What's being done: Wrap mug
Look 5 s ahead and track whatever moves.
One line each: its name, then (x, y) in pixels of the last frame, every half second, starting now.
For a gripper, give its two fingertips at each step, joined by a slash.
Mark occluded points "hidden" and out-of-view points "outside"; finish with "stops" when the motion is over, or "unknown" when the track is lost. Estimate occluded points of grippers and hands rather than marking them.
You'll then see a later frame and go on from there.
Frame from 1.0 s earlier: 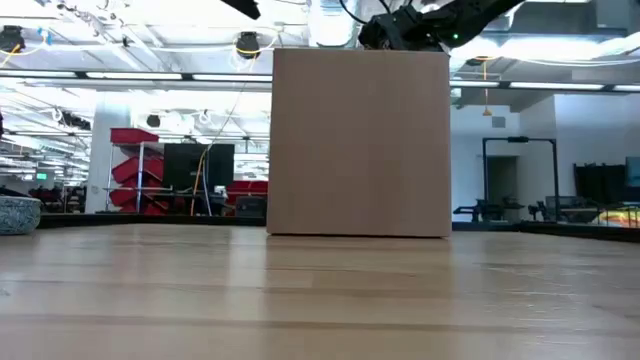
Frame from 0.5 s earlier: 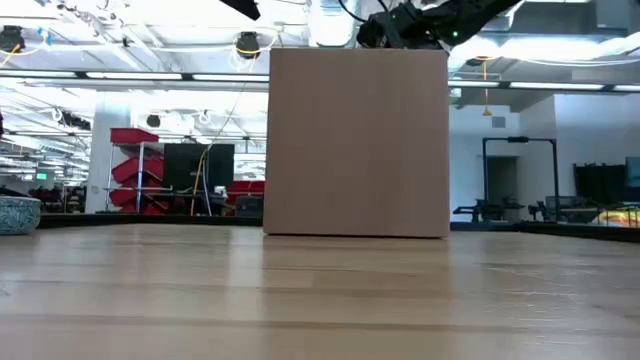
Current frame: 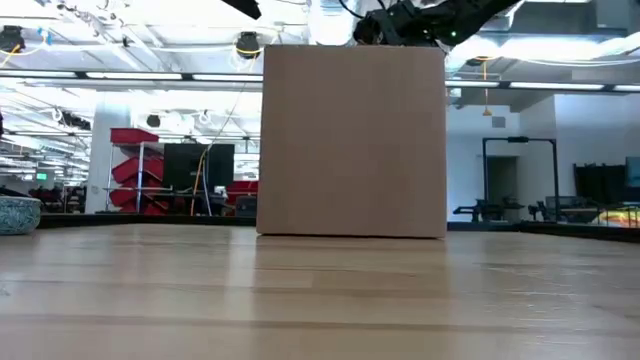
left gripper: (260, 15)/(256, 19) outside outside (185, 0)/(146, 29) (174, 10)/(132, 56) (165, 31)/(120, 92) (170, 60)/(123, 115) (171, 67)/(123, 116) (171, 72)/(123, 118) (172, 88)/(117, 127) (171, 94)/(115, 132)
right gripper: (348, 58)/(362, 68) (347, 57)/(362, 67) (347, 57)/(361, 67) (347, 57)/(361, 67) (347, 56)/(362, 66) (347, 50)/(363, 64) (362, 4)/(378, 40) (412, 0)/(438, 42) (458, 0)/(474, 70) (485, 22)/(492, 105) (473, 58)/(498, 127)

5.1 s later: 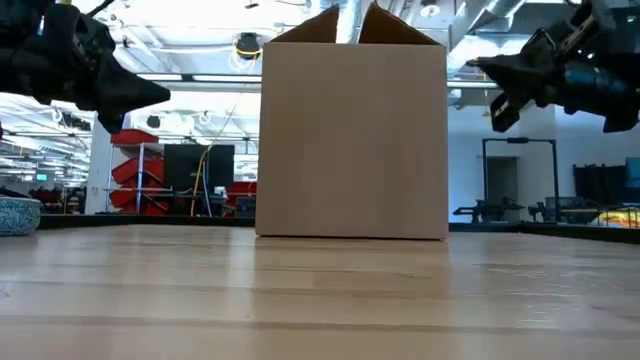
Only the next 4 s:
left gripper: (171, 95)/(115, 133) (171, 96)/(115, 133) (171, 96)/(115, 133) (171, 96)/(115, 133) (171, 96)/(115, 133) (158, 88)/(123, 123) (146, 81)/(130, 114) stops
right gripper: (472, 62)/(499, 130) (475, 104)/(510, 158) (488, 100)/(526, 145) (495, 100)/(537, 136) (492, 106)/(536, 137) stops

